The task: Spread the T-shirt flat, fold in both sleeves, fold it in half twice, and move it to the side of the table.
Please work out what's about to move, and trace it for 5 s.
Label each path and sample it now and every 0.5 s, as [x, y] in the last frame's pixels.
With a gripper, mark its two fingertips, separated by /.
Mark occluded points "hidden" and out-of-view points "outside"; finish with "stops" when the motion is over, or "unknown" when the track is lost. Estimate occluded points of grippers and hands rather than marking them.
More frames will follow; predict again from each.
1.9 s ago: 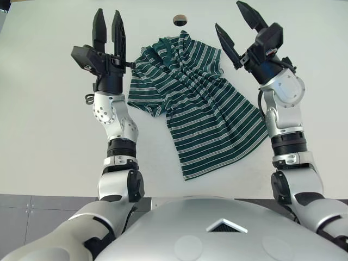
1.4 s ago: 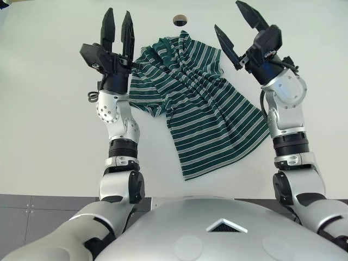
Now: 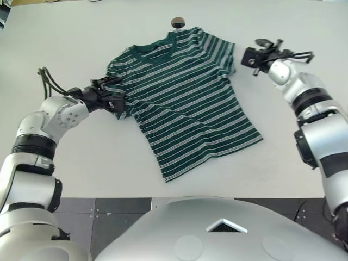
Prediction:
green striped T-shirt: [184, 101] [181, 100] [179, 106] [190, 124] [190, 124] [190, 124] [190, 124] [190, 124] [187, 122] [184, 121] [188, 123]
left gripper: [123, 79]/[126, 95] [123, 77]/[126, 94] [112, 65]/[117, 85] [108, 54]/[118, 75] [97, 69]/[112, 83] [96, 106]/[108, 107] [110, 99]/[121, 97] [116, 100]/[121, 100] [110, 94]/[113, 92] [111, 81]/[114, 80] [129, 73]/[132, 73]
right gripper: [246, 56]/[255, 41] [225, 61]/[233, 44] [207, 115]/[205, 102] [216, 134]/[211, 120] [214, 90]/[214, 69] [218, 91]/[218, 71] [216, 92]/[216, 73] stops

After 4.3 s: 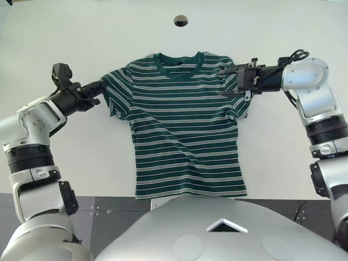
left gripper: [103, 84]/[107, 83] [122, 76]/[125, 76] [138, 74]/[141, 74] [139, 69]/[148, 70] [127, 45]/[140, 45] [123, 43]/[136, 43] [123, 42]/[137, 43] [125, 43]/[138, 44] [125, 44]/[138, 44] [126, 44]/[139, 43] [129, 40]/[141, 39]
right gripper: [215, 94]/[215, 74] [214, 94]/[214, 74] [214, 93]/[213, 74] [221, 87]/[224, 68] [251, 86]/[262, 73] [252, 92]/[263, 82] [246, 94]/[252, 86] [244, 91]/[248, 87] [243, 90]/[245, 87] [243, 84]/[245, 81] [235, 80]/[236, 78]

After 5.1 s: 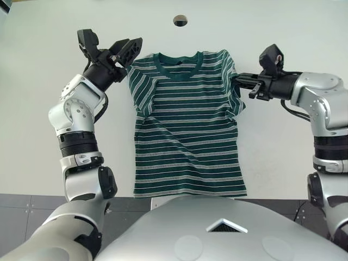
green striped T-shirt: [187, 123] [185, 125] [185, 125] [185, 124] [186, 119] [193, 110] [195, 108] [195, 109] stops
left gripper: [129, 39]/[142, 38] [129, 37]/[142, 36] [133, 37]/[145, 35] [134, 32]/[146, 29] [132, 35]/[145, 40] [122, 49]/[141, 71] [124, 103]/[130, 123] [134, 144]/[130, 158] [157, 149]/[152, 165] [157, 158]/[156, 161] [163, 156]/[163, 160]
right gripper: [232, 80]/[233, 78] [211, 87]/[213, 85] [201, 86]/[203, 84] [197, 82]/[204, 71] [209, 63]/[218, 48] [243, 42]/[254, 22] [256, 111]/[260, 93] [249, 174]/[245, 162] [246, 172]/[243, 159] [246, 166]/[244, 164] [244, 173]/[242, 169]

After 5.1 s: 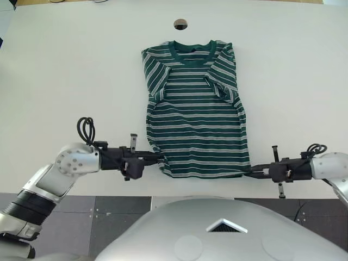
green striped T-shirt: [195, 111] [192, 125] [190, 112] [188, 98] [187, 90] [187, 90] [187, 107] [185, 111] stops
left gripper: [165, 156]/[165, 160] [142, 173]/[141, 178] [137, 129]/[137, 133] [132, 84]/[133, 89] [136, 65]/[138, 71] [156, 84]/[157, 93] [176, 79]/[172, 85] [192, 82]/[188, 86] [164, 57]/[167, 72] [155, 153]/[152, 170] [164, 145]/[160, 161]
right gripper: [243, 175]/[242, 170] [246, 175]/[246, 171] [240, 132]/[241, 127] [234, 88]/[235, 82] [227, 67]/[230, 58] [219, 81]/[223, 63] [208, 128]/[204, 110] [196, 140]/[189, 121] [216, 107]/[216, 83] [250, 138]/[247, 116] [236, 135]/[231, 118]

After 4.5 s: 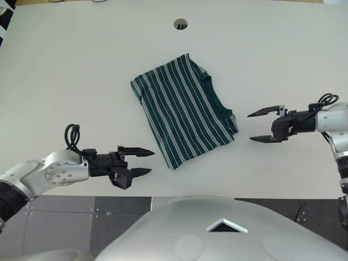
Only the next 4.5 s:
green striped T-shirt: [184, 111] [183, 111] [183, 111] [183, 111] [180, 140] [177, 131] [173, 121] [200, 107] [227, 93] [254, 79]
left gripper: [155, 153]/[152, 170] [164, 145]/[160, 161] [171, 140]/[168, 154] [173, 144]/[170, 149] [167, 179]/[164, 183] [158, 160]/[154, 165] [136, 129]/[134, 135] [112, 86]/[117, 90] [88, 44]/[99, 45] [65, 1]/[82, 0]
right gripper: [250, 138]/[247, 116] [236, 135]/[231, 118] [225, 133]/[218, 120] [222, 132]/[218, 128] [227, 158]/[223, 153] [214, 127]/[210, 120] [197, 101]/[195, 96] [218, 91]/[218, 81] [239, 80]/[241, 66] [259, 70]/[264, 51]

